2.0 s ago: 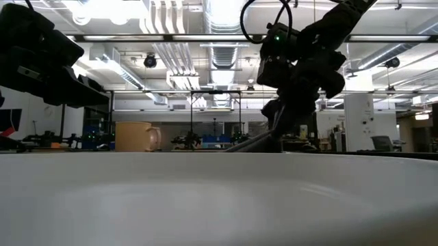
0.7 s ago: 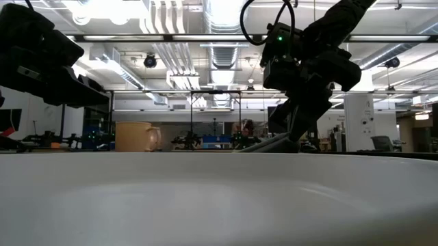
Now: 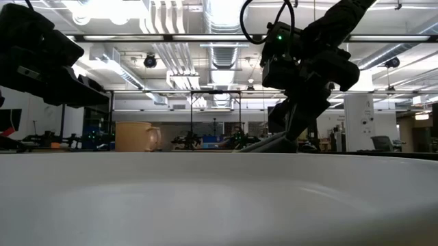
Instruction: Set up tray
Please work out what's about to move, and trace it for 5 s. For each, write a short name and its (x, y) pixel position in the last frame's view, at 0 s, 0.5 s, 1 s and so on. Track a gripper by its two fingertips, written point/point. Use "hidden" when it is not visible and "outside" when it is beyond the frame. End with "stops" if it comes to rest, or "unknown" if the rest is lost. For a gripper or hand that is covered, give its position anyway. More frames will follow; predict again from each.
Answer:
blue-gray cloth napkin: (269, 146) (274, 148) (266, 152) (261, 154) stops
robot's left gripper: (104, 101)/(104, 101) (104, 101)/(104, 101) (104, 101)/(104, 101) (104, 101)/(104, 101) (104, 101)/(104, 101) (104, 101)/(104, 101) (97, 96)/(97, 96) (91, 91)/(91, 91) (90, 89)/(90, 89) (90, 88)/(90, 88) (94, 76)/(94, 76)
robot's right gripper: (289, 139)/(289, 139) (299, 143)/(299, 143) (303, 139)/(297, 144) (299, 132)/(289, 142) (260, 110)/(253, 121) (291, 75)/(276, 86) (334, 41)/(314, 51) (354, 36)/(334, 44) (353, 43)/(335, 51) (360, 66)/(342, 70) (371, 59)/(352, 64)

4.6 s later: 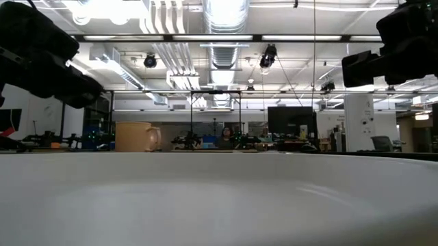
robot's left gripper: (90, 88)/(90, 88) (95, 74)/(95, 74) (97, 63)/(97, 63) (97, 64)/(97, 64) (97, 63)/(97, 63) (102, 54)/(92, 46) (112, 56)/(96, 36) (131, 89)/(119, 71) (127, 96)/(113, 81) (112, 106)/(103, 88) (81, 120)/(73, 103)
robot's right gripper: (362, 67)/(344, 71) (371, 54)/(353, 60) (349, 67)/(339, 71) (344, 72)/(336, 76) stops

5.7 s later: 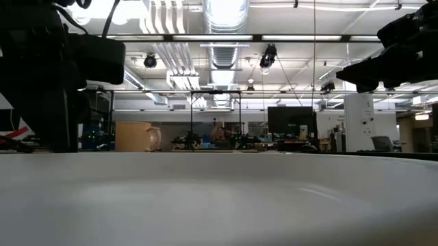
white plate: (202, 204) (202, 204) (202, 204) (197, 202) (184, 181) (170, 136) (154, 114) (136, 127) (119, 140) (109, 144) (109, 144)
robot's left gripper: (84, 146)/(78, 132) (85, 153)/(79, 141) (88, 150)/(84, 142) (89, 154)/(86, 149) (90, 152)/(90, 151) (113, 128)/(113, 128) (113, 70)/(113, 70) (116, 72)/(116, 72) (124, 95)/(124, 95) (111, 117)/(111, 117) (109, 118)/(109, 118)

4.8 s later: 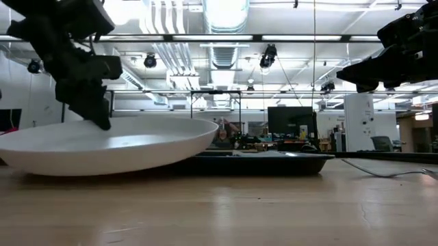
white plate: (105, 146) (116, 141) (127, 140) (129, 145) (127, 149) (129, 151) (130, 153) stops
robot's left gripper: (110, 120)/(110, 120) (107, 124)/(107, 124) (109, 126)/(109, 126) (107, 131)/(107, 131) (104, 137)/(104, 137) (101, 138)/(104, 138) (103, 136)/(107, 134) (127, 97)/(129, 91) (114, 31)/(107, 14) (77, 11)/outside outside

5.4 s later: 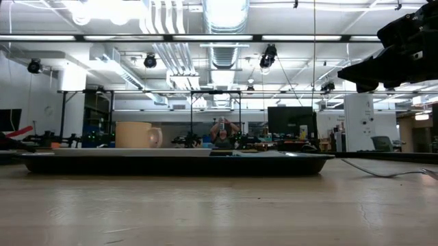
dark green bowl: hidden hidden hidden hidden hidden hidden hidden (5, 95) (45, 89) (99, 98) (123, 114)
robot's left gripper: outside outside outside outside outside outside outside outside (54, 64)/(54, 64) (116, 77)/(116, 77) (138, 103)/(138, 103)

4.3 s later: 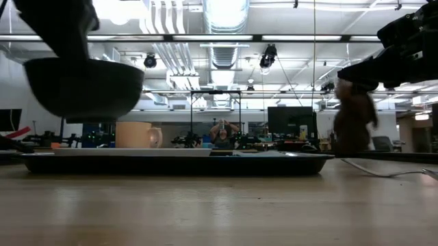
dark green bowl: (84, 89) (122, 111) (124, 118) (127, 125) (130, 131) stops
robot's left gripper: (95, 71)/(95, 71) (130, 93)/(130, 93) (134, 108)/(134, 108) (140, 112)/(140, 112) (136, 117)/(136, 117) (143, 115)/(143, 115) (152, 103)/(153, 103) (180, 70)/(182, 68) (183, 80)/(183, 79) (167, 64)/(166, 62) (127, 30)/(122, 25)

